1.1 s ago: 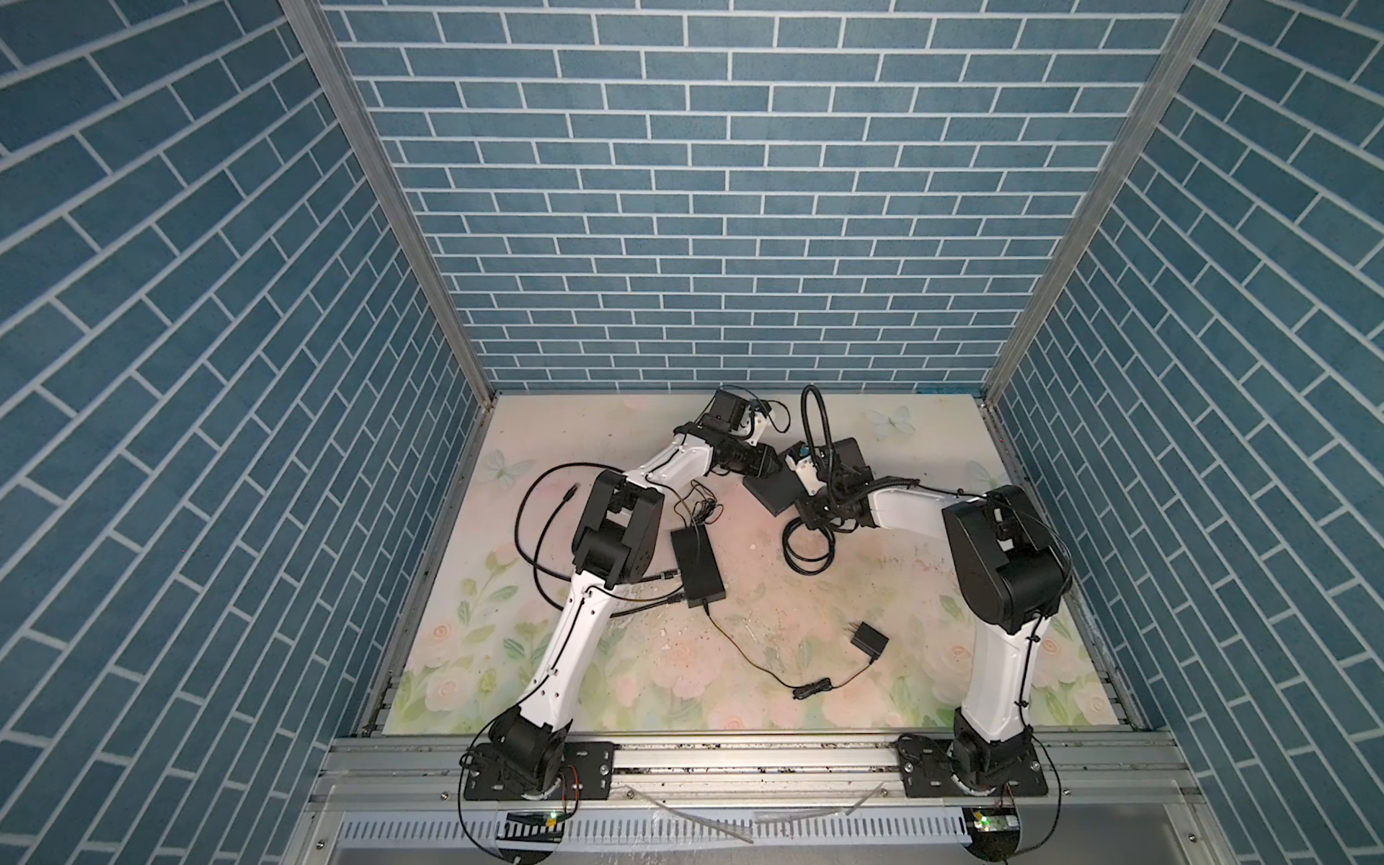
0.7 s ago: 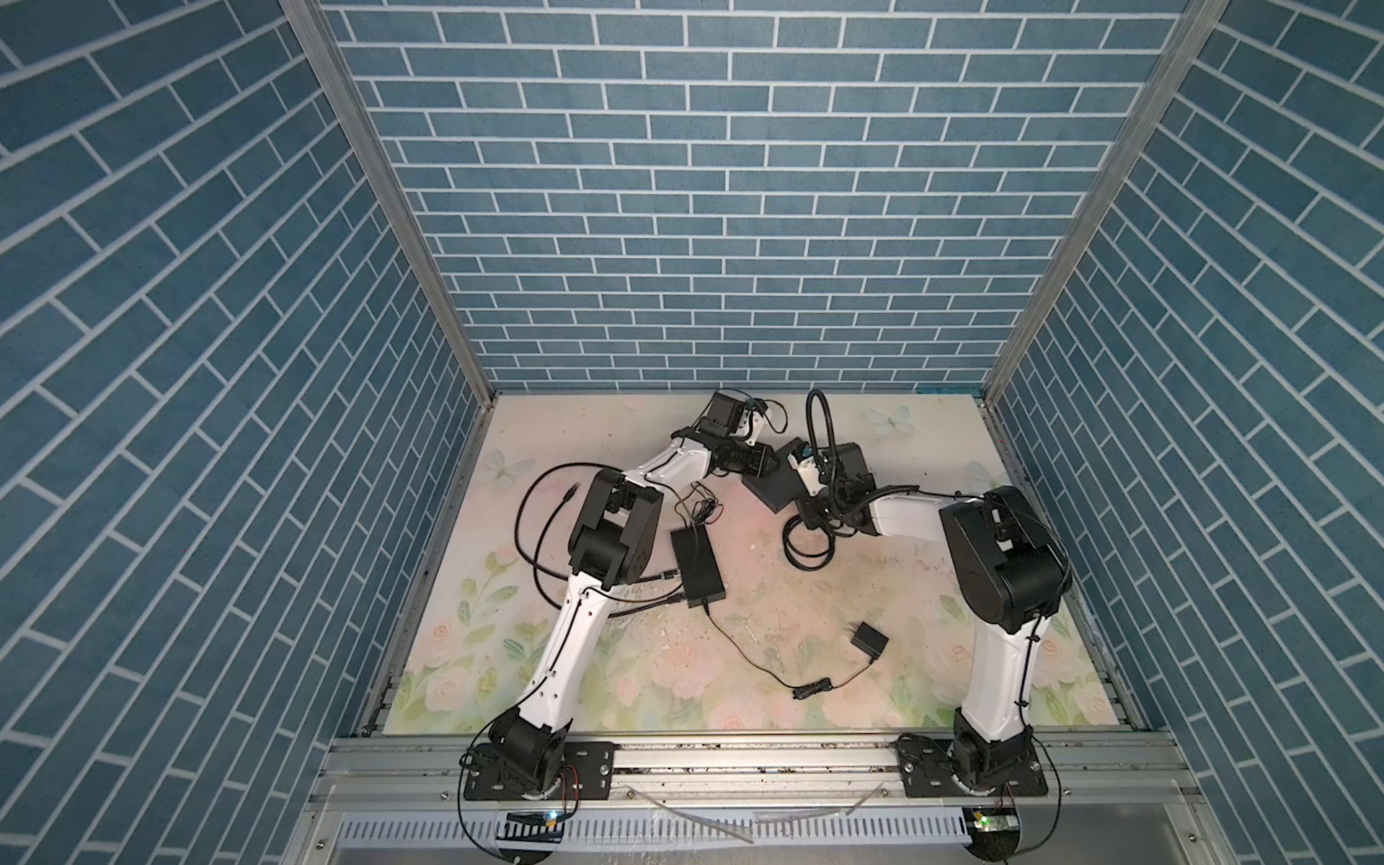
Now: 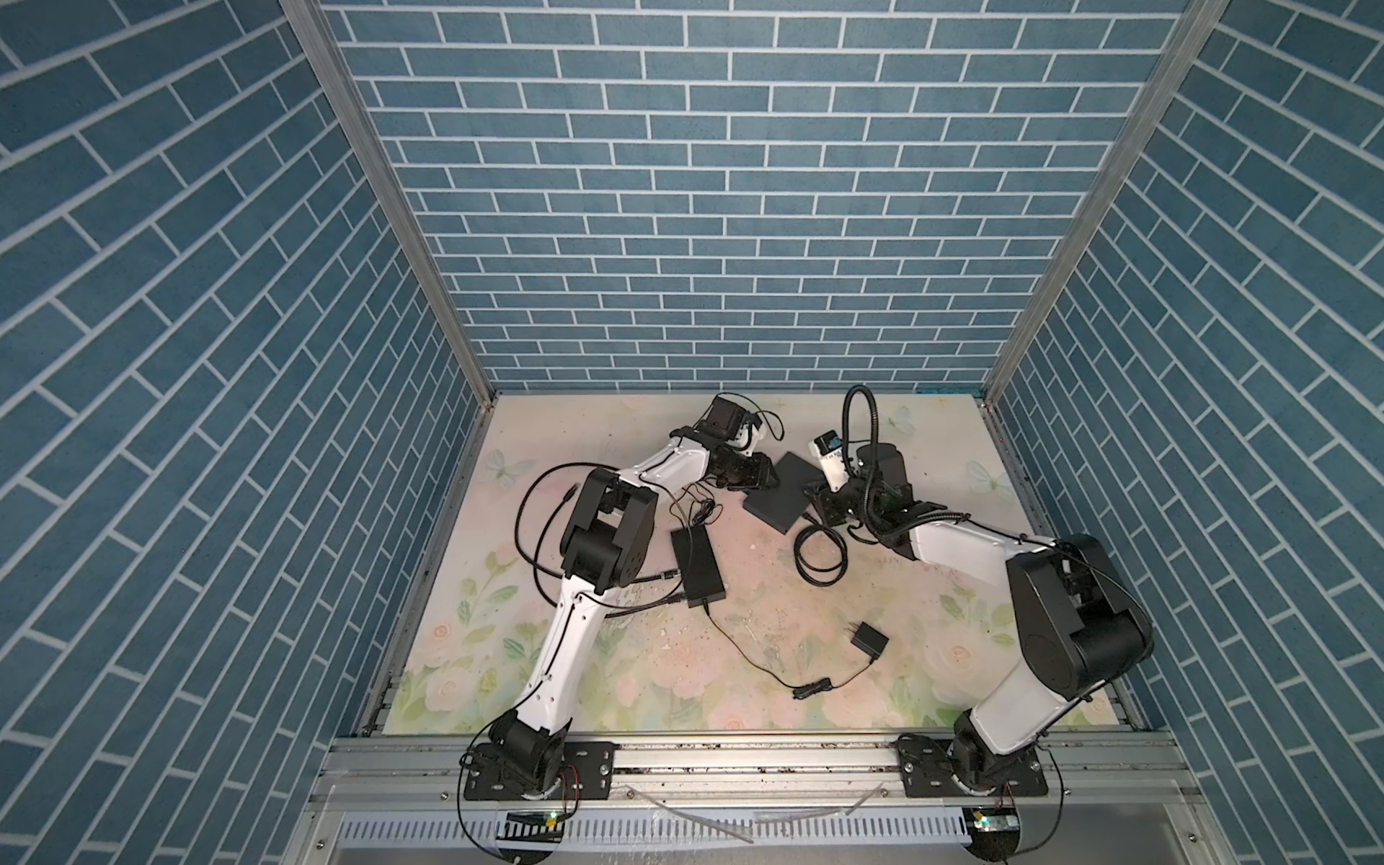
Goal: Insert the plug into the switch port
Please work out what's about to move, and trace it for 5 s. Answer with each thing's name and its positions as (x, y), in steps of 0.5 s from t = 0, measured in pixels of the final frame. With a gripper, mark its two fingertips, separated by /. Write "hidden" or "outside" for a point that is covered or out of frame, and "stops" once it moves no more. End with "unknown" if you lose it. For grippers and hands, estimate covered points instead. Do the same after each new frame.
robot's left gripper: (761, 484)/(778, 483) (771, 455)/(789, 455) (773, 472)/(790, 472) (774, 474)/(791, 474) (776, 477)/(792, 477) (775, 483)/(789, 482) (776, 484)/(790, 484) (769, 478)/(786, 479) (724, 433)/(764, 436) (538, 487)/(593, 487) (549, 515)/(600, 518)
robot's right gripper: (804, 488)/(817, 481) (815, 512)/(827, 506) (808, 527)/(816, 521) (813, 520)/(821, 514) (808, 526)/(815, 521) (811, 524)/(815, 521) (808, 522)/(811, 519) (800, 518)/(810, 508) (826, 490)/(863, 468) (915, 514)/(972, 514) (922, 519)/(975, 523)

